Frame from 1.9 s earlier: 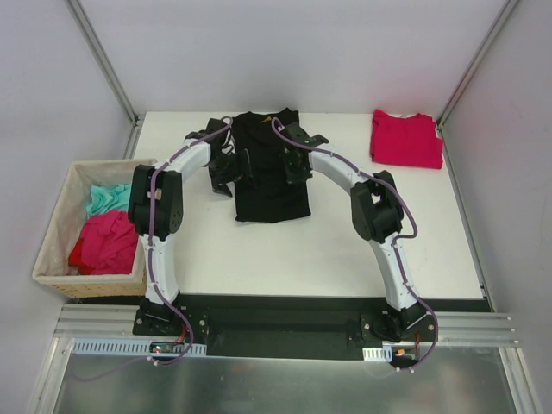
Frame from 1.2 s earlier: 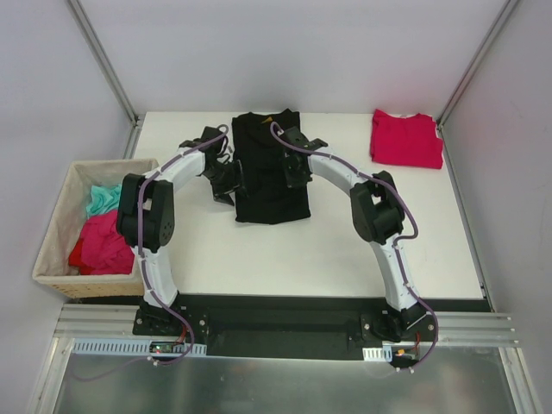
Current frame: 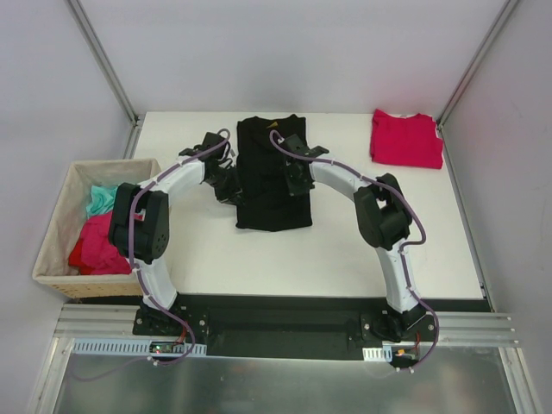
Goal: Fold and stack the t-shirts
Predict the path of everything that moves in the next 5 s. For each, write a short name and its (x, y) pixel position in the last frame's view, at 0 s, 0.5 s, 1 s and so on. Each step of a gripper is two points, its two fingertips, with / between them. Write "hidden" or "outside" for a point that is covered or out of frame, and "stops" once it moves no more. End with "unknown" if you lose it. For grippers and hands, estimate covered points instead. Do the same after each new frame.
black t-shirt: (273, 174) (275, 178) (275, 182) (274, 203) (275, 212) stops
robot's left gripper: (246, 205)/(246, 205) (251, 203)/(252, 203) (250, 225)/(251, 225) (241, 264)/(245, 264) (234, 250)/(263, 249) (242, 225)/(271, 224) (242, 242)/(270, 239) (244, 255)/(270, 253) (240, 230)/(269, 229) (237, 207)/(265, 204) (238, 208)/(266, 206)
robot's right gripper: (296, 196)/(297, 196) (301, 200)/(301, 200) (288, 229)/(288, 229) (305, 284)/(305, 283) (291, 274)/(315, 254) (299, 241)/(322, 225) (297, 252)/(319, 237) (296, 266)/(319, 250) (302, 249)/(327, 233) (293, 210)/(316, 198) (291, 203)/(314, 193)

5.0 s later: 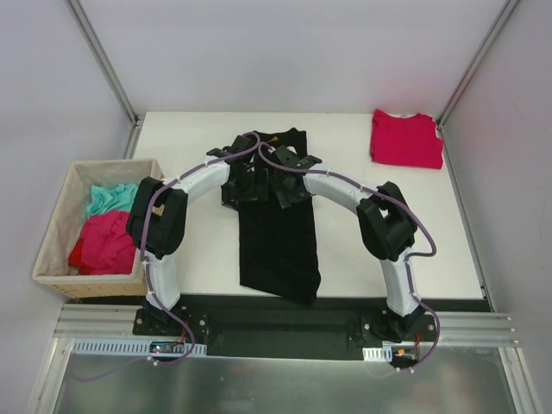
black t-shirt: (277, 216) (277, 216) (277, 214) (277, 204) (276, 201) (276, 198) (276, 197) (275, 187) (279, 182) stops
robot's left gripper: (238, 208)/(266, 206) (221, 204)/(249, 205) (215, 202)/(243, 205) (218, 187)/(245, 190) (219, 177)/(246, 178) (210, 172)/(240, 171) (206, 177)/(236, 177) (205, 177)/(236, 177) (210, 182)/(239, 181) (230, 198)/(258, 194) (250, 215)/(276, 210)
robot's right gripper: (291, 203)/(314, 193) (293, 205)/(317, 196) (295, 204)/(318, 195) (295, 190)/(318, 182) (300, 179)/(323, 174) (294, 191)/(319, 182) (303, 211)/(326, 201) (301, 193)/(324, 184) (310, 187)/(334, 180) (301, 205)/(318, 198) (298, 223)/(309, 218)

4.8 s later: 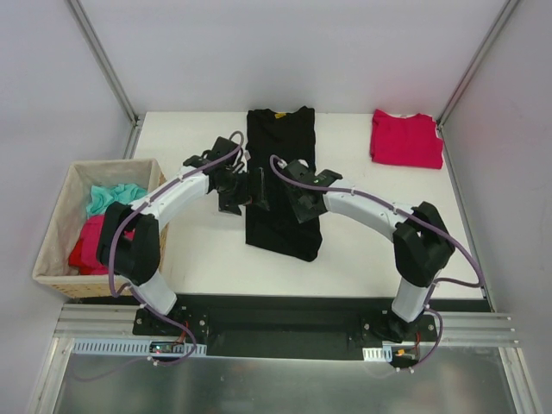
black t-shirt: (281, 184) (281, 184) (281, 184) (281, 184) (282, 188) (283, 193) (285, 197) stops
robot's left gripper: (243, 212)/(269, 207) (252, 213)/(278, 207) (228, 203)/(252, 196) (218, 208)/(242, 198) (215, 208)/(239, 198) (217, 210)/(241, 199) (218, 210)/(242, 200) (232, 217)/(253, 210) (246, 240)/(262, 240) (247, 232)/(264, 233) (258, 228)/(267, 229)
robot's right gripper: (305, 217)/(315, 213) (291, 221)/(302, 215) (281, 218)/(292, 212) (280, 228)/(291, 223) (286, 230)/(286, 230) (307, 238)/(307, 237) (300, 257)/(327, 240) (289, 228)/(316, 213) (332, 216)/(362, 210) (331, 218)/(361, 212) (329, 218)/(358, 212)

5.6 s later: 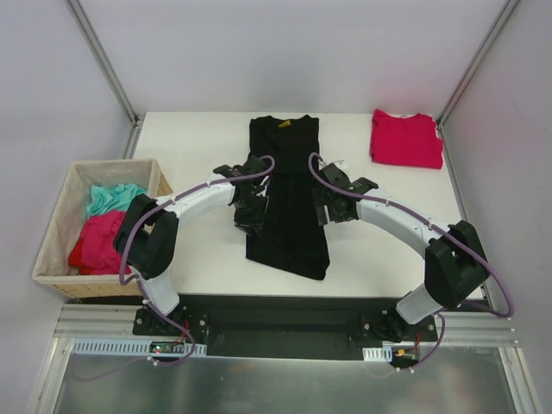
black t-shirt: (285, 198) (285, 198) (285, 198) (285, 199) (285, 202) (285, 204) (285, 204) (284, 206) (282, 211) (286, 219) (287, 220)
robot's left gripper: (253, 234)/(261, 235) (260, 238)/(261, 238) (262, 250)/(263, 250) (259, 262)/(260, 262) (244, 282)/(258, 290) (255, 243)/(285, 257) (215, 223)/(249, 225) (197, 229)/(229, 223) (198, 227)/(230, 222) (206, 228)/(237, 224) (225, 240)/(255, 241)
robot's right gripper: (328, 219)/(356, 213) (328, 220)/(355, 214) (326, 221)/(353, 215) (326, 221)/(353, 214) (327, 224)/(355, 217) (317, 225)/(346, 216) (294, 251)/(320, 237) (295, 258)/(321, 244) (286, 272)/(309, 256) (304, 281)/(327, 262) (306, 249)/(332, 236)

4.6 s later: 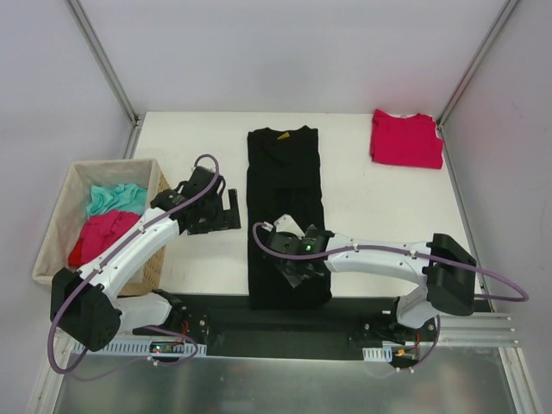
black t-shirt: (287, 220) (287, 220) (287, 220) (287, 220) (283, 212) (282, 206) (281, 201) stops
robot's left gripper: (208, 229)/(239, 225) (230, 247)/(260, 251) (239, 254)/(268, 259) (219, 233)/(249, 233) (199, 225)/(230, 220) (200, 226)/(231, 222) (206, 227)/(236, 223) (227, 253)/(256, 256) (227, 250)/(257, 253) (222, 245)/(252, 246) (219, 242)/(249, 243)
robot's right gripper: (299, 274)/(323, 255) (312, 252)/(338, 239) (312, 257)/(337, 244) (301, 246)/(325, 234) (296, 235)/(320, 224) (296, 222)/(320, 214) (319, 236)/(346, 227) (325, 255)/(351, 243) (310, 251)/(334, 239) (311, 256)/(336, 244) (319, 267)/(343, 256)

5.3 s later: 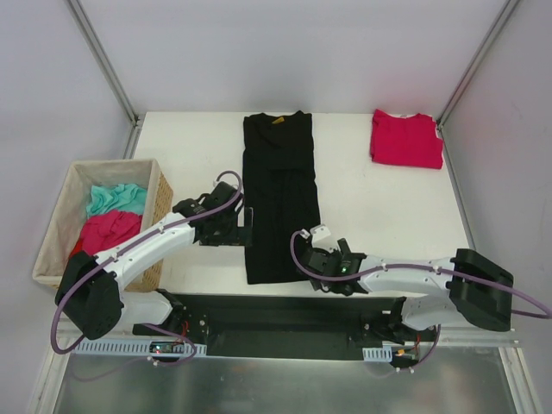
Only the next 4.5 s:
robot's left gripper: (219, 242)/(249, 243) (219, 242)/(250, 243) (221, 244)/(250, 244) (220, 266)/(248, 261) (233, 272)/(254, 265) (236, 275)/(256, 266) (228, 261)/(256, 258) (213, 268)/(242, 262) stops
robot's right gripper: (318, 276)/(343, 265) (307, 272)/(332, 259) (312, 267)/(336, 255) (319, 263)/(328, 258) (319, 258)/(332, 255) (315, 266)/(336, 261) (310, 276)/(328, 267) (316, 278)/(333, 272) (312, 271)/(328, 266) (312, 262)/(327, 259)

